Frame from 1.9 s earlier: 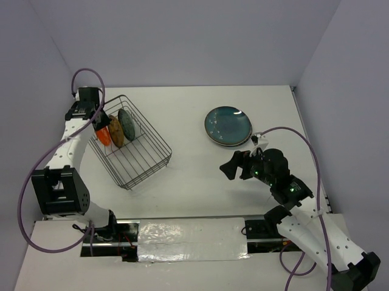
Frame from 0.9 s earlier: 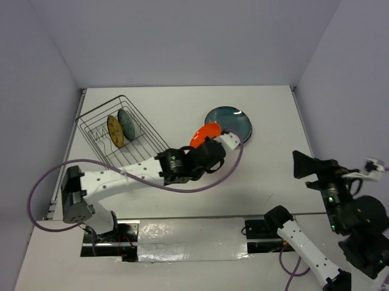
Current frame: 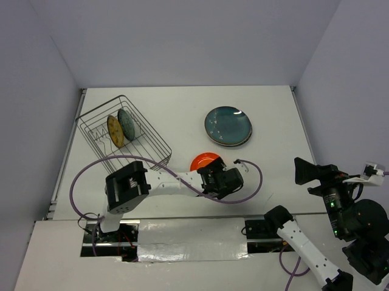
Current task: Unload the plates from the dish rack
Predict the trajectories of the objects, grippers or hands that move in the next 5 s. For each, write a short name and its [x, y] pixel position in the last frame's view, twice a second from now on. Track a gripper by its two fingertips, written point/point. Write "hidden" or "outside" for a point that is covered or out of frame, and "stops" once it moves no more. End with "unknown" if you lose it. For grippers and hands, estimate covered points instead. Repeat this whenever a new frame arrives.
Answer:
yellow patterned plate: [115, 131] [115, 131] [115, 131] [115, 131] [115, 131] [110, 120] [188, 116] [204, 155] [211, 164] [209, 167] [208, 167]
robot's left gripper: [207, 170]/[220, 186] [145, 114]/[168, 112] [103, 117]/[118, 106] [112, 125]/[119, 121] [117, 123]/[118, 122] [112, 113]/[114, 112] [178, 105]/[180, 106] [211, 164]/[212, 166] [216, 169]/[218, 172] [211, 162]/[223, 177] [138, 120]/[161, 115]
robot's right gripper: [296, 154]/[315, 162] [292, 157]/[311, 163] [279, 159]/[299, 163] [274, 159]/[293, 162] [273, 159]/[293, 162] [273, 159]/[293, 162] [281, 157]/[301, 162] [302, 159]/[322, 164] [297, 158]/[318, 164] stops

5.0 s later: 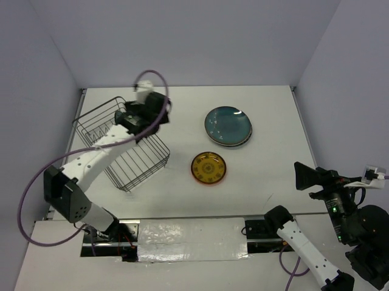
blue-green patterned plate: [124, 126] [124, 126] [124, 126] [122, 124] hidden hidden [211, 155] [208, 158] [206, 160] [208, 164] [208, 166]
robot's left gripper: [138, 120]/[160, 115] [115, 116]/[131, 106] [121, 120]/[127, 116] [123, 117]/[125, 116] [125, 101]/[127, 100] [188, 111]/[190, 112] [210, 158]/[212, 159] [216, 159]/[219, 161] [211, 159]/[222, 169] [210, 159]/[214, 162] [210, 162]/[211, 162]
robot's right gripper: [295, 159]/[316, 164] [278, 159]/[298, 162] [266, 158]/[287, 160] [266, 158]/[287, 160] [268, 158]/[289, 160] [274, 157]/[295, 160] [285, 157]/[305, 161] [283, 157]/[303, 161] [280, 158]/[301, 162] [279, 158]/[300, 162] [277, 159]/[297, 163]

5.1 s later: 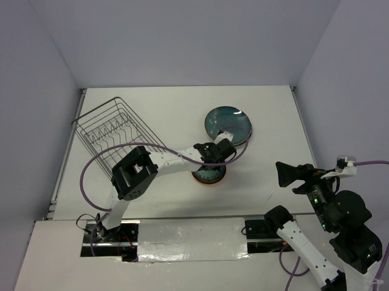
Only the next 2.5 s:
robot's left gripper: [212, 162]/[213, 162] [214, 170]/[215, 170] [201, 160]/[218, 167] [108, 135]/[131, 126] [89, 159]/[112, 149] [93, 159]/[116, 149]
robot's right gripper: [277, 159]/[297, 163] [277, 159]/[297, 163] [275, 159]/[296, 162] [261, 157]/[284, 159] [280, 153]/[304, 157] [278, 154]/[303, 158]

